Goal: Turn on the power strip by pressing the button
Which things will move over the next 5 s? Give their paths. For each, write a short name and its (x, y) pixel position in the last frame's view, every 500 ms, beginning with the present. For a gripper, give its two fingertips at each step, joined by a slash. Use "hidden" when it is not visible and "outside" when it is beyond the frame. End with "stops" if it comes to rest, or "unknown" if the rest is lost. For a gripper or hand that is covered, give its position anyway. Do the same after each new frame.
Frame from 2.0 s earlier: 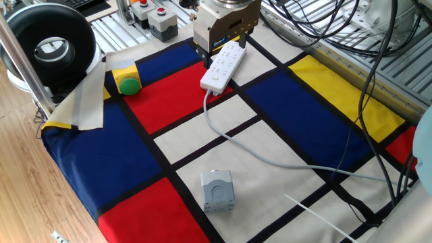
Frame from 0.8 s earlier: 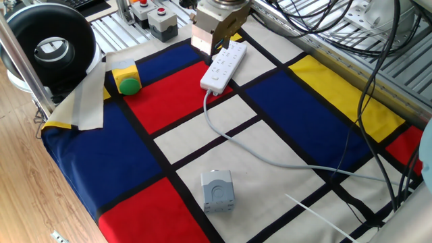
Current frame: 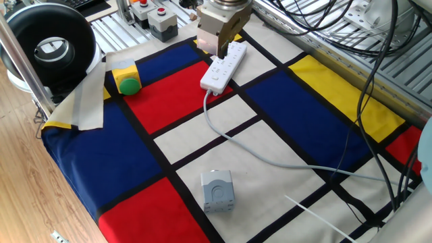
gripper: (222, 57)/(224, 55) (224, 59)/(225, 57) (224, 61)/(225, 59) (229, 63)/(230, 61) (229, 62)/(230, 60) (225, 62)/(226, 60) (224, 68)/(225, 66) (211, 73)/(218, 64) (206, 79)/(217, 66) (197, 83)/(212, 66) (195, 88)/(210, 71)

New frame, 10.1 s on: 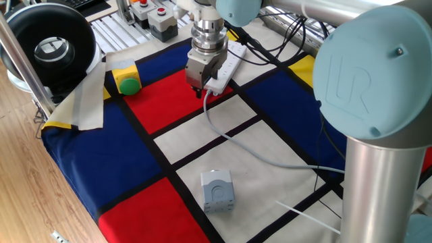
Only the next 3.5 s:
gripper: (199, 96)/(214, 79) (199, 97)/(214, 80) (199, 97)/(214, 80) (199, 96)/(214, 79) (198, 93)/(214, 76) (199, 78)/(215, 61) (200, 72)/(217, 55) (200, 72)/(218, 55)

